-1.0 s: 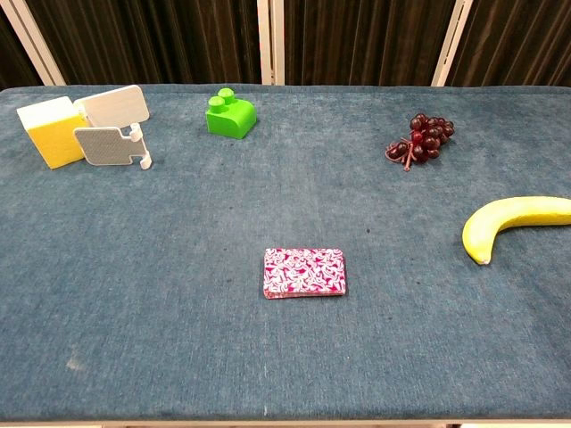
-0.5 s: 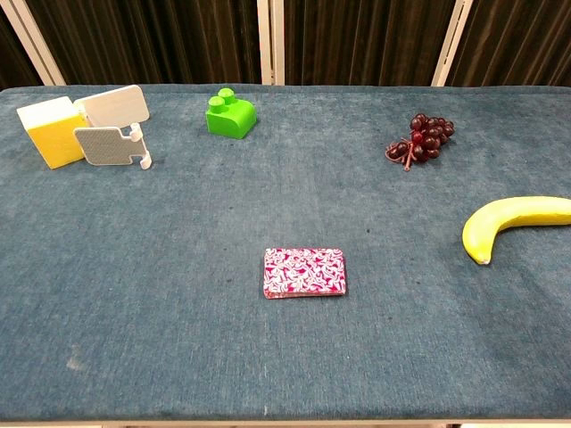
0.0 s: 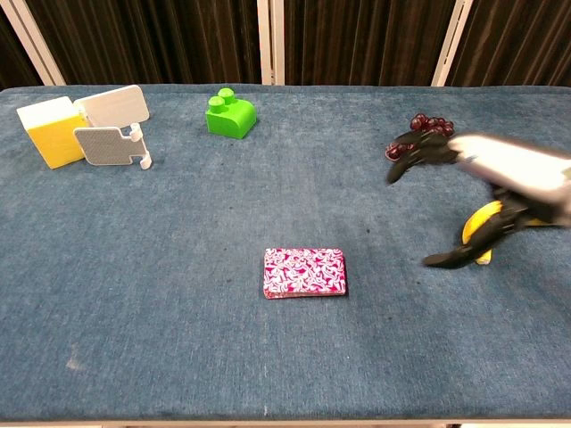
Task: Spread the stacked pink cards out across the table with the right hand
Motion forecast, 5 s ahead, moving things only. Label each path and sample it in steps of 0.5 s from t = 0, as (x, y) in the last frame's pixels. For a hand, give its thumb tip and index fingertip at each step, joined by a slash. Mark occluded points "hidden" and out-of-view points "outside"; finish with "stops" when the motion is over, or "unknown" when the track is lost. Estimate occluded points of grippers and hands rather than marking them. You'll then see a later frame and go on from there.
pink patterned card: (304, 271) (304, 271) (304, 271) (304, 271) (304, 266) (316, 235) (348, 201) (353, 207) stops
right robot hand: (424, 261)/(390, 180) (337, 301)/(310, 230) (323, 301)/(302, 243) (315, 299)/(296, 248) (314, 292)/(297, 244) (325, 261)/(310, 214) (354, 222)/(342, 181) (365, 224)/(346, 179) (356, 239)/(329, 185) (327, 288)/(299, 236) (318, 297)/(293, 248)

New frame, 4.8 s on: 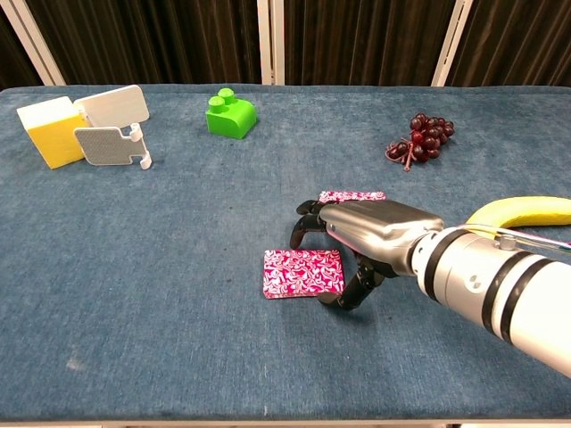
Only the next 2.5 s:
pink patterned card: (304, 273) (303, 272) (303, 266) (352, 247) (424, 273) (455, 298)
right robot hand: (319, 297)/(293, 247) (317, 296)/(293, 250) (315, 290)/(293, 243) (367, 273)/(341, 224) (443, 299)/(408, 248) (491, 295)/(443, 226)

